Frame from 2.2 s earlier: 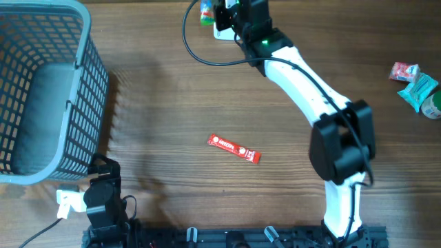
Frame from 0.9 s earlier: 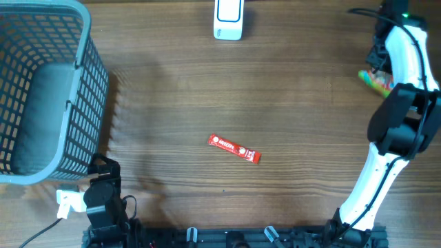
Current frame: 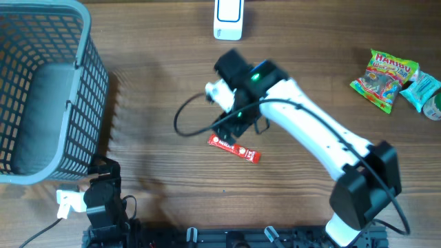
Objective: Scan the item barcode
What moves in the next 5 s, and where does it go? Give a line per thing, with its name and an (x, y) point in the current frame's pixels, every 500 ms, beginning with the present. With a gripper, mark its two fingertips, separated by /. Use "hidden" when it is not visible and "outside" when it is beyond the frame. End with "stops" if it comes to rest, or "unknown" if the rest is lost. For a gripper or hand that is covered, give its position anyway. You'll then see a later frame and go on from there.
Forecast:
red Nescafe stick sachet: (234, 149) (234, 149) (220, 149) (205, 150) (191, 151) (227, 75) (233, 16) (241, 13) (292, 36) (356, 68) (348, 70)
robot's right gripper: (221, 140)/(242, 118) (228, 150)/(237, 138) (230, 148)/(236, 141) (211, 162)/(212, 162) (188, 149)/(189, 149) (233, 60)/(234, 61) outside outside (319, 27)/(320, 27) (360, 50)/(385, 68) (369, 19)/(410, 45)

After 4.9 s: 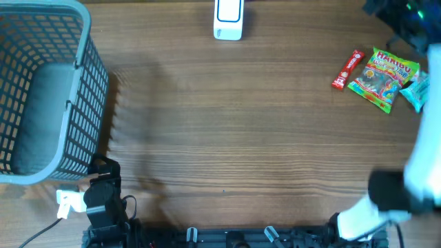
robot's left gripper: (97, 184)/(98, 155) (97, 184)/(98, 155) (97, 184)/(97, 155) (97, 184)/(97, 155) (97, 184)/(97, 155) (97, 184)/(97, 155) (97, 184)/(97, 155) (94, 149)/(106, 128) (110, 134)/(143, 128) (114, 132)/(150, 130) (114, 131)/(151, 131)
robot's right gripper: (373, 1)/(410, 28) (328, 69)/(369, 71) (390, 120)/outside (349, 154)/(416, 127) (324, 122)/(365, 116) (313, 128)/(350, 124) stops

